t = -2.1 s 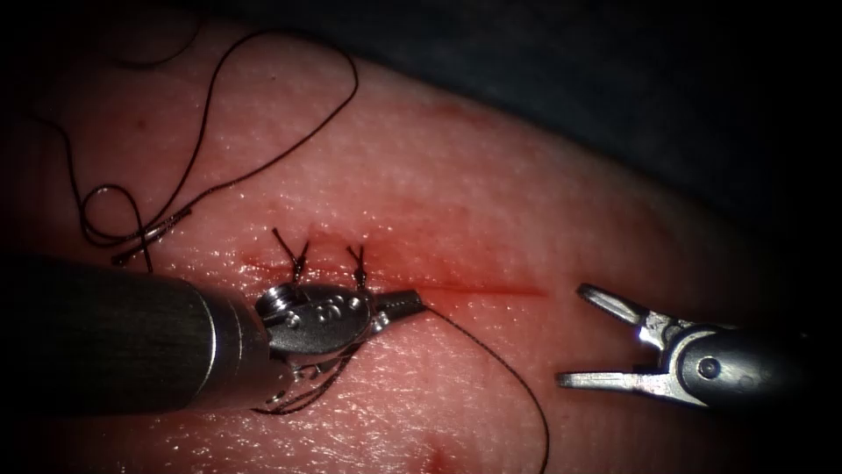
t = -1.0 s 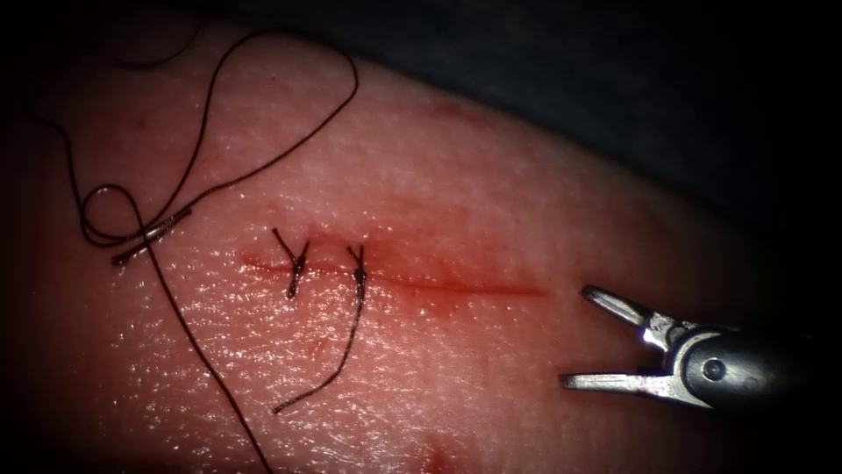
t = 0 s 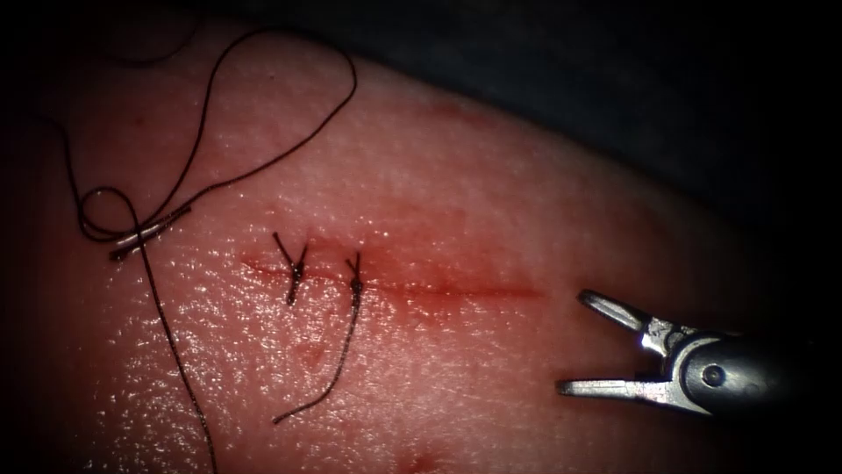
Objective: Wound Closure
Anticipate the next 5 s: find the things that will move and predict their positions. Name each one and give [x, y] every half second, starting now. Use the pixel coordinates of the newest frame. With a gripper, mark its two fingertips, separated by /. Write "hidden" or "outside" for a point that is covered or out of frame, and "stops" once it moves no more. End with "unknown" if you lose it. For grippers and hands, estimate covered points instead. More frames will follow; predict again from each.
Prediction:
long black suture thread: [184, 200] [172, 200] [179, 203] [186, 205] [198, 222] stops
left gripper: outside [192, 459]/[197, 472] [247, 451]/[256, 472] [302, 442]/[315, 472] [296, 444]/[328, 472] [235, 418]/[277, 472] [207, 373]/[247, 458] [295, 346]/[317, 418] [312, 342]/[328, 409] [288, 355]/[305, 418] [295, 372]/[305, 410]
right gripper: [581, 295]/[558, 387] [581, 295]/[558, 387] [578, 297]/[555, 389] [576, 299]/[552, 391] [573, 301]/[551, 393] [572, 302]/[549, 394] [571, 302]/[549, 394] [571, 302]/[549, 394] [570, 302]/[548, 394] [569, 302]/[546, 395] [563, 303]/[540, 396]

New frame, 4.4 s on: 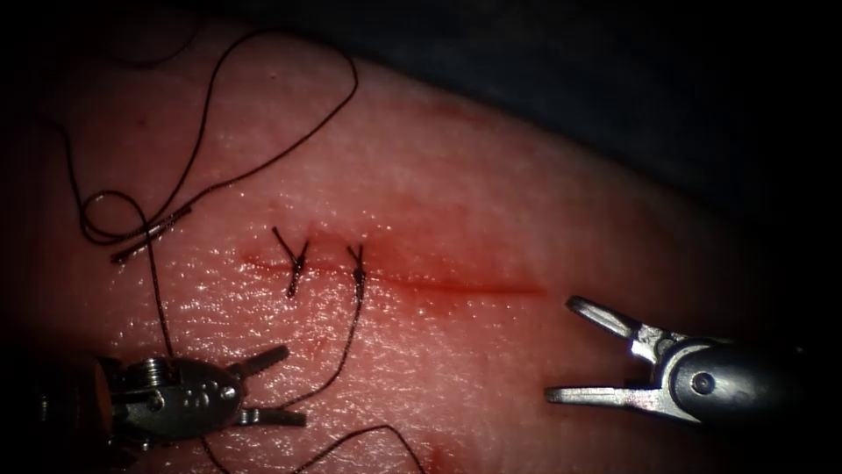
short black suture piece: [329, 375] [327, 375] [325, 375] [323, 355] [320, 329] [321, 324] [322, 325] [327, 327] [341, 333] stops
left gripper: [287, 352]/[305, 420] [294, 369]/[305, 412] [301, 386]/[305, 403] [310, 361]/[313, 373] [320, 326]/[323, 338] [326, 319]/[329, 333] [330, 320]/[333, 337] [336, 324]/[340, 342] [350, 335]/[356, 352] stops
right gripper: [570, 302]/[547, 395] [564, 303]/[541, 396] [559, 304]/[535, 397] [492, 287]/[475, 377] [410, 266]/[402, 351] [364, 258]/[360, 340] [327, 254]/[327, 332] [292, 250]/[296, 326] [271, 254]/[280, 325] [265, 272]/[271, 310] [262, 286]/[266, 298]

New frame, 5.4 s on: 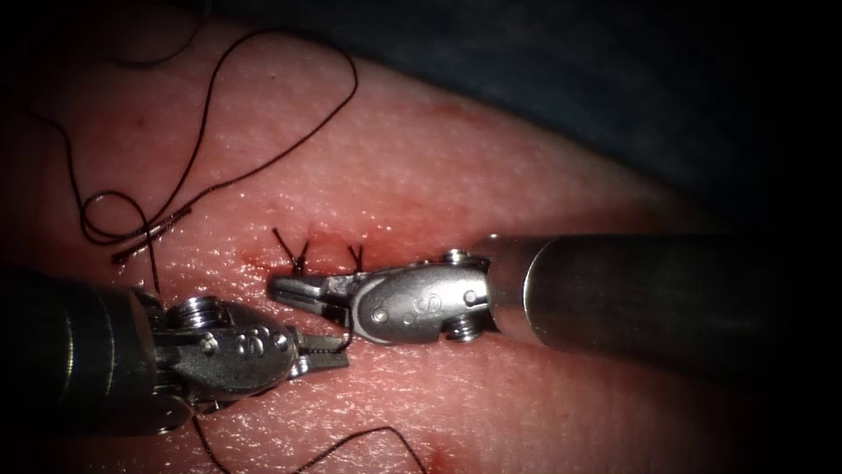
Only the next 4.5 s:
short black suture piece: [334, 345] [329, 354] [488, 383] [598, 396] [595, 377] [564, 356] [572, 353] stops
left gripper: [342, 344]/[346, 359] [328, 358]/[331, 374] [483, 387]/[486, 402] [590, 405]/[595, 431] [578, 396]/[590, 451] [492, 368]/[515, 449] [404, 332]/[431, 429] [314, 288]/[333, 396] [223, 245]/[236, 363] [168, 219]/[178, 344]
right gripper: [268, 282]/[270, 294] [355, 236]/[350, 316] [566, 208]/[551, 286] [688, 195]/[665, 270] [674, 201]/[651, 277] [655, 204]/[635, 283] [640, 207]/[620, 286] [628, 207]/[607, 288] [616, 208]/[593, 290] [609, 208]/[585, 291]

